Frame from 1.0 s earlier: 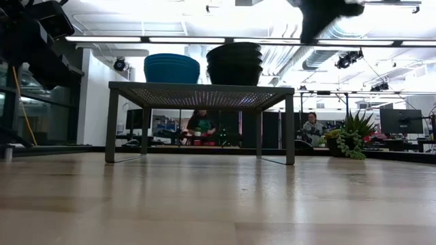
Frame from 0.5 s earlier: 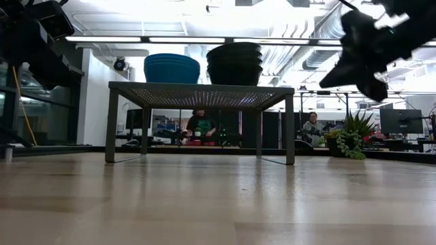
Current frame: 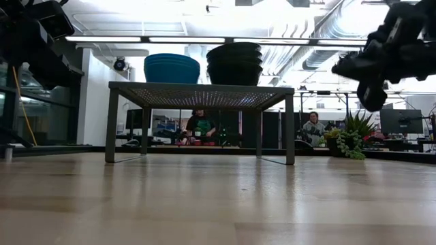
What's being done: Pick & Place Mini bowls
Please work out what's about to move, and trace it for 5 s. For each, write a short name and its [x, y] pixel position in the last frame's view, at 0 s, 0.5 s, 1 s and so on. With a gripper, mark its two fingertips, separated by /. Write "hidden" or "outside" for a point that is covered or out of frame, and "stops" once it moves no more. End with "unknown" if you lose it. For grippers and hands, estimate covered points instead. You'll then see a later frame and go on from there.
robot's left gripper: [81, 81]/[72, 68] [81, 81]/[72, 68] [81, 81]/[72, 68] [81, 81]/[72, 68] [80, 71]/[70, 55] [82, 47]/[72, 28] [103, 23]/[96, 1] [109, 17]/outside [111, 31]/[102, 9] [111, 51]/[103, 31] [111, 53]/[103, 33]
robot's right gripper: [331, 73]/[331, 73] [341, 69]/[341, 69] stops

